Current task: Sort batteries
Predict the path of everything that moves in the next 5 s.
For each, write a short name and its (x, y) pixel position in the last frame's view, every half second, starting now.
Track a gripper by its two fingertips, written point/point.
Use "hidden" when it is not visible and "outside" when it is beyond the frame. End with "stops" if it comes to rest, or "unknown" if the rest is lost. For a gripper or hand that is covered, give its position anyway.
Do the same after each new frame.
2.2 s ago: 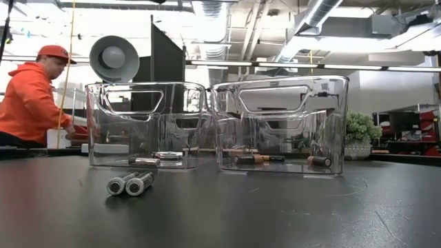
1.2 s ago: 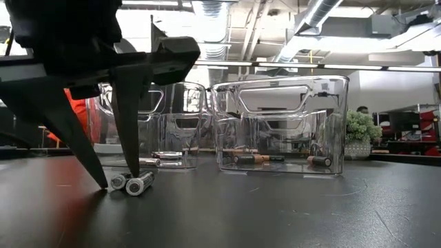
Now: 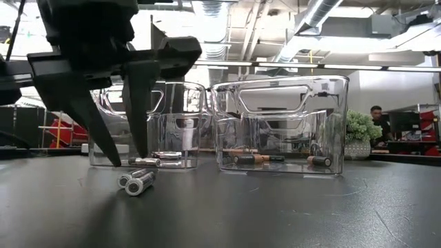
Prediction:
silver battery: (133, 178) (125, 178) (120, 178) (122, 178) (119, 177) (108, 176) (118, 175) (107, 176) (115, 175) (112, 176) (100, 178)
left gripper: (118, 166)/(144, 158) (113, 179)/(139, 171) (111, 187)/(135, 180) (112, 188)/(131, 181) (108, 188)/(123, 181) (98, 187)/(112, 180) (101, 162)/(110, 160) (107, 145)/(115, 143) (87, 163)/(120, 157) (95, 182)/(127, 172) (88, 181)/(103, 177)

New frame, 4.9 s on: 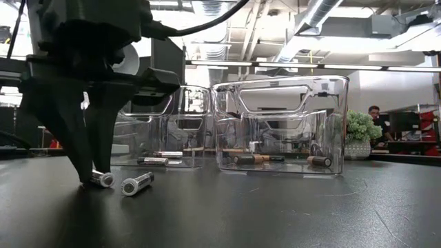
silver battery: (100, 178) (100, 178) (96, 177) (96, 177) (96, 177) (96, 177) (96, 177) (97, 177) (98, 177) (102, 165) (127, 130)
left gripper: (87, 183)/(103, 178) (92, 173)/(101, 172) (76, 176)/(103, 172) (74, 186)/(113, 180) (78, 186)/(106, 180) (81, 187)/(99, 181) (81, 186)/(99, 180) (81, 185)/(100, 179) (82, 185)/(101, 179) (88, 173)/(106, 167) (116, 137)/(129, 132)

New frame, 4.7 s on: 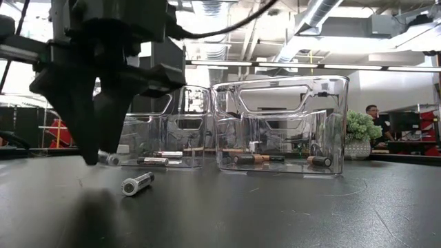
silver battery: (105, 157) (142, 112) (178, 66) (152, 104) (136, 129) (116, 159) stops
silver battery: (138, 184) (138, 184) (138, 184) (138, 184) (138, 184) (138, 184) (138, 184) (138, 184) (133, 184) (124, 184) (127, 185)
left gripper: (92, 165)/(109, 159) (132, 119)/(143, 114) (172, 74)/(177, 69) (145, 108)/(151, 106) (151, 96)/(160, 94) (158, 81)/(172, 79) (140, 125)/(165, 119) (122, 169)/(157, 159) (112, 188)/(145, 178) (106, 189)/(132, 183) (108, 192)/(128, 185)

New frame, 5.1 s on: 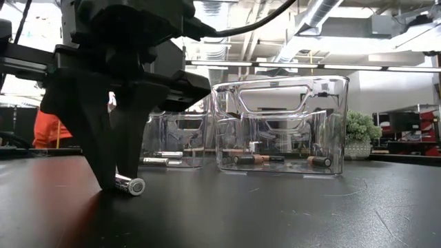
silver battery: (127, 185) (127, 185) (125, 182) (132, 144) (156, 96) (180, 49) (178, 95) (166, 119) (167, 135) (171, 152) (173, 162)
left gripper: (108, 192)/(127, 185) (109, 191)/(128, 184) (107, 187)/(127, 180) (115, 147)/(132, 143) (142, 100)/(155, 96) (170, 53)/(178, 50) (167, 98)/(175, 95) (157, 121)/(164, 120) (161, 107)/(168, 106) (168, 85)/(176, 84) (172, 72)/(181, 72)

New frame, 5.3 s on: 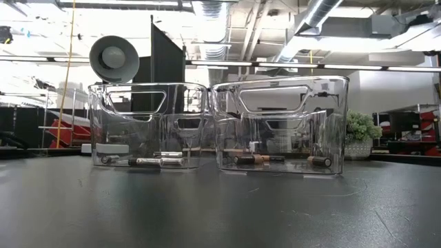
left gripper: outside outside (101, 48)/(99, 45) (98, 50)/(97, 47) (104, 56)/(103, 53) (111, 65)/(110, 62) stops
right gripper: outside outside (349, 44)/(350, 41) (352, 49)/(354, 46) (350, 60)/(351, 57) stops

